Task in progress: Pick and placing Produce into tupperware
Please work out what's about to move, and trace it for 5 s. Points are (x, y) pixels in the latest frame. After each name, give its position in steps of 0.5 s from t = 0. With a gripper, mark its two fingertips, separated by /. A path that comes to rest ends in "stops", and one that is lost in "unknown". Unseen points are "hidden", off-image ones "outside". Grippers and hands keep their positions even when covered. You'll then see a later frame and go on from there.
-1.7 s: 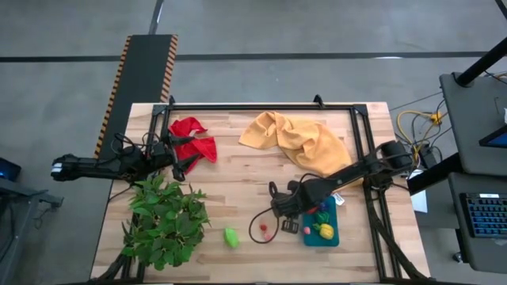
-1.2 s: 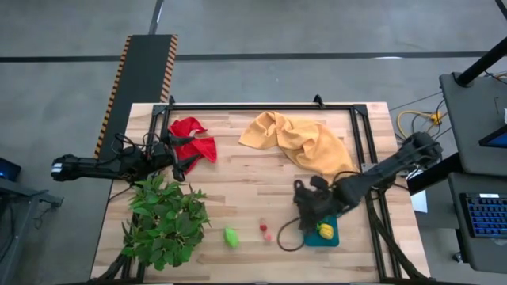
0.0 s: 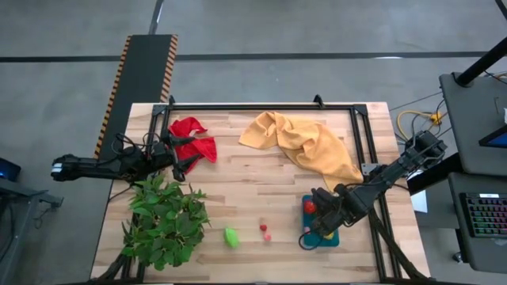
robot's right gripper: (321, 211)/(321, 210) (315, 218)/(315, 218) (312, 222)/(313, 219) (304, 224)/(308, 214) (281, 232)/(281, 218) (265, 228)/(267, 216) (261, 230)/(262, 219) (265, 229)/(266, 219) (263, 228)/(263, 220) stops

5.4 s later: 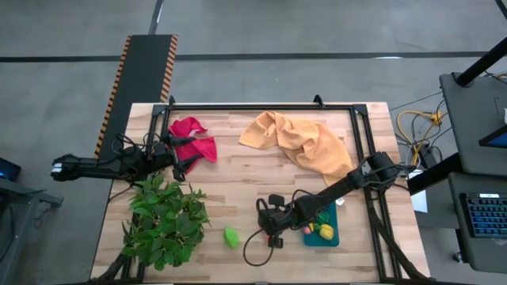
robot's right gripper: (263, 226)/(263, 222) (263, 226)/(263, 222) (264, 226)/(264, 222) (261, 229)/(261, 218) (261, 229)/(261, 219) (261, 226)/(261, 221) (276, 211)/(276, 207) (302, 207)/(303, 203) (314, 208)/(316, 204) (313, 210)/(316, 204) (298, 216)/(302, 207)

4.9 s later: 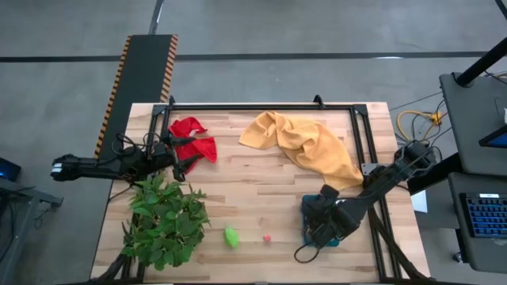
robot's right gripper: (306, 213)/(310, 204) (283, 253)/(280, 241) (278, 248)/(275, 235) (270, 251)/(268, 233) (267, 245)/(265, 229) (266, 243)/(265, 230) (266, 242)/(265, 234) (264, 238)/(264, 233) (272, 227)/(272, 222) (305, 208)/(306, 203) (321, 207)/(324, 203)

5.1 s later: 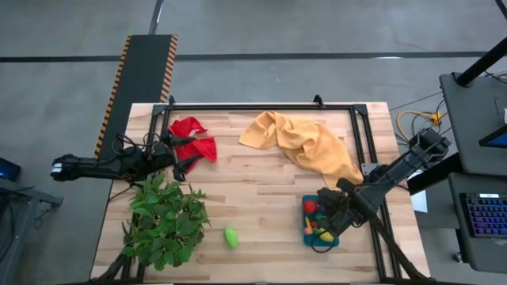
robot's right gripper: (323, 206)/(325, 202) (326, 206)/(329, 201) (314, 210)/(320, 199) (271, 238)/(272, 222) (239, 242)/(242, 219) (225, 240)/(232, 220) stops

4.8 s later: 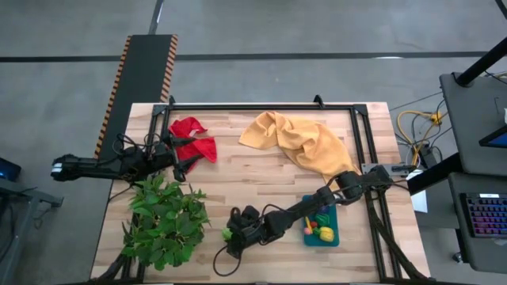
light green toy cabbage: (229, 236) (230, 234) (232, 232) hidden hidden hidden hidden hidden hidden (311, 221) (311, 221)
robot's right gripper: (225, 239)/(234, 222) (227, 235)/(232, 225) (227, 234)/(231, 224) (244, 214)/(250, 205) (265, 206)/(271, 197) (298, 216)/(306, 208) (313, 222)/(321, 215) (309, 224)/(320, 216) (291, 232)/(301, 215) (278, 270)/(274, 251) (270, 255)/(266, 248)

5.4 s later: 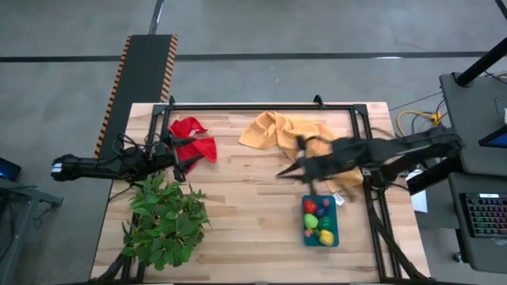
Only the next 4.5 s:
robot's left gripper: (197, 141)/(202, 156) (197, 141)/(202, 156) (197, 141)/(202, 156) (197, 141)/(202, 156) (197, 142)/(202, 156) (199, 145)/(202, 161) (200, 157)/(201, 164) (196, 163)/(196, 163) stops
robot's right gripper: (275, 179)/(275, 179) (330, 164)/(330, 164) (323, 163)/(323, 163) (322, 156)/(322, 156) (324, 160)/(324, 160) (321, 163)/(321, 163) stops

